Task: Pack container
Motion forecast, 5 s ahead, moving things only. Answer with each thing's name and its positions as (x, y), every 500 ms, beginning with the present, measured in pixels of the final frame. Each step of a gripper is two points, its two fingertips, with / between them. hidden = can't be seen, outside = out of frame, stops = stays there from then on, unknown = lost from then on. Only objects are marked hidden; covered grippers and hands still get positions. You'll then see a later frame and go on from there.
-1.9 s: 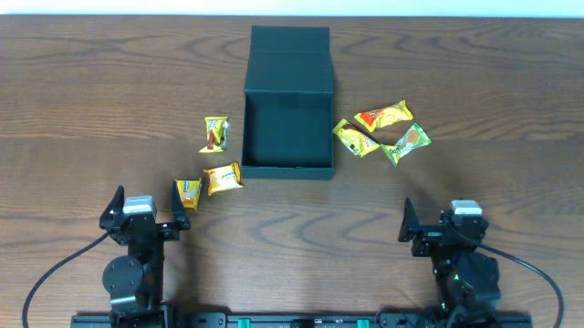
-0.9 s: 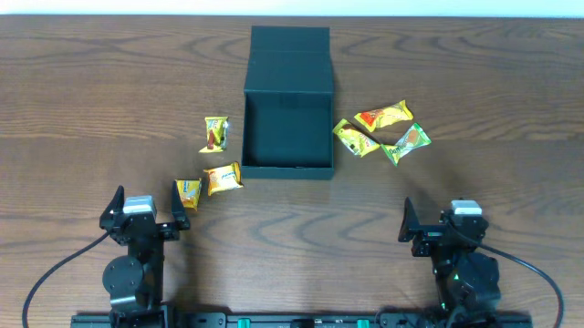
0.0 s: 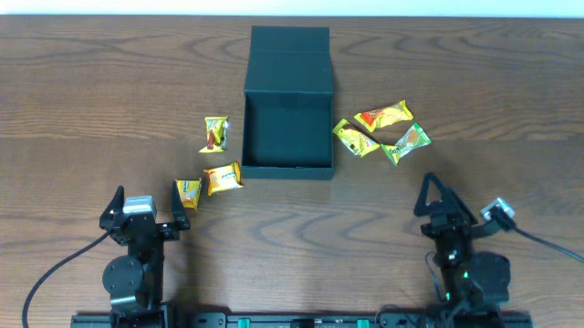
green snack packet: (406, 144) (406, 144) (406, 144) (406, 144) (406, 144) (407, 129) (372, 101) (315, 100) (315, 126) stops
robot's right gripper: (431, 172)/(446, 187) (433, 106)/(450, 131) (443, 102)/(462, 128) (391, 124)/(414, 147) (390, 138)/(404, 153) (396, 146)/(397, 147) (365, 79)/(365, 79) (315, 121)/(315, 121) (317, 132)/(317, 132) (304, 129)/(329, 133) (302, 98)/(332, 103)

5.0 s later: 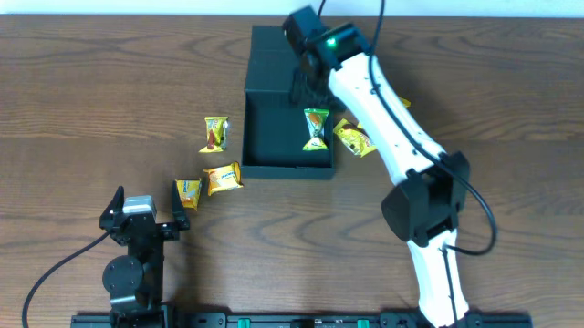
yellow and brown snack packet: (356, 138) (356, 138) (356, 138) (354, 138) (356, 131) (330, 97) (316, 100) (307, 114) (298, 128) stops
robot's right gripper: (302, 98)/(332, 103) (357, 106)/(386, 105) (351, 134)/(378, 129) (350, 145)/(363, 142) (358, 143)/(358, 143) (340, 88)/(340, 88) (289, 118)/(289, 118) (298, 130)/(298, 130) (301, 137)/(301, 137) (294, 135)/(317, 135) (296, 136)/(317, 136)

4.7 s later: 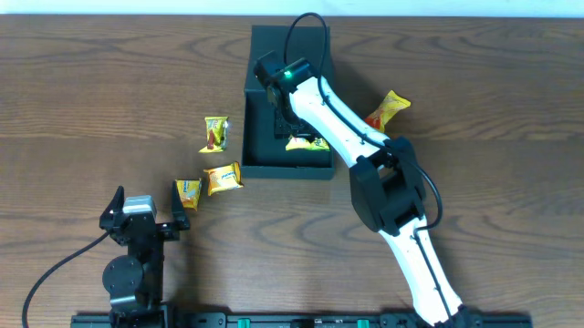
yellow and orange snack packet: (384, 112) (384, 112) (384, 112) (384, 112) (384, 112) (384, 112) (381, 113) (380, 110) (363, 67) (289, 97) (275, 117)
robot's right gripper: (291, 135)/(319, 135) (301, 136)/(312, 135) (297, 129)/(315, 128) (337, 74)/(340, 75) (364, 97)/(395, 108) (372, 111)/(399, 124) (368, 113)/(392, 125) (376, 120)/(384, 123) (370, 69)/(377, 71) (275, 112)/(281, 111) (276, 145)/(281, 144)

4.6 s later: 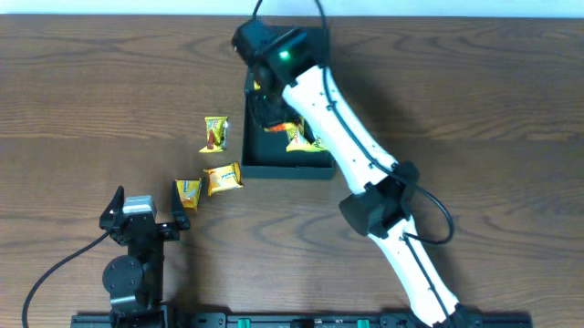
yellow and orange snack packet: (272, 107) (275, 119) (279, 131) (284, 136) stops
robot's right gripper: (274, 123)/(280, 121) (275, 147)/(279, 146) (281, 147)/(285, 146) (277, 150)/(301, 149) (279, 141)/(303, 140) (276, 130)/(291, 130) (323, 118)/(323, 118) (330, 117)/(330, 117) (313, 129)/(313, 129) (320, 134)/(320, 134) (314, 137)/(314, 137)

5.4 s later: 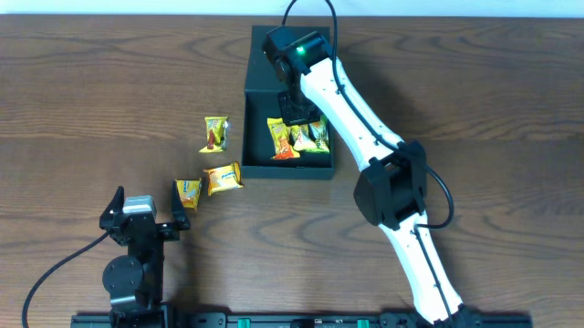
robot's left gripper: (126, 181)/(177, 180) (126, 181)/(177, 180) (126, 181)/(177, 180) (126, 181)/(177, 180) (126, 181)/(177, 180) (126, 181)/(177, 180) (137, 186)/(171, 175) (170, 183)/(204, 185) (156, 147)/(196, 137) (184, 122)/(226, 123) (182, 121)/(221, 120)
robot's right gripper: (308, 123)/(308, 123) (304, 134)/(304, 134) (300, 131)/(300, 131) (269, 114)/(269, 114) (348, 80)/(348, 80) (386, 92)/(386, 92) (402, 169)/(455, 166) (407, 183)/(462, 176) (429, 192)/(489, 186) stops

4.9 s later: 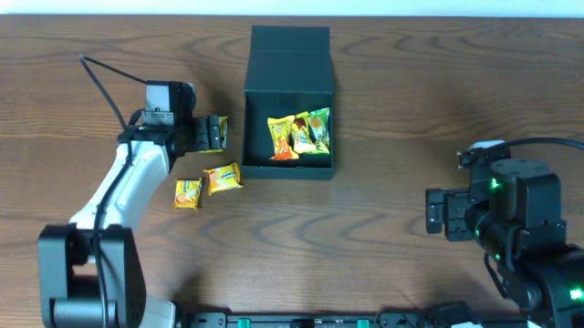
yellow and brown snack packet: (215, 134) (215, 134) (215, 134) (215, 134) (215, 135) (220, 131) (231, 120) (242, 110) (250, 110) (256, 124) (262, 139)
robot's left gripper: (180, 121)/(221, 120) (196, 122)/(233, 122) (202, 128)/(237, 130) (203, 132)/(233, 134) (210, 132)/(226, 133) (215, 132)/(221, 132) (208, 87)/(209, 87) (234, 87)/(234, 87) (271, 104)/(272, 104) (265, 124)/(266, 124) (265, 126)/(273, 126)

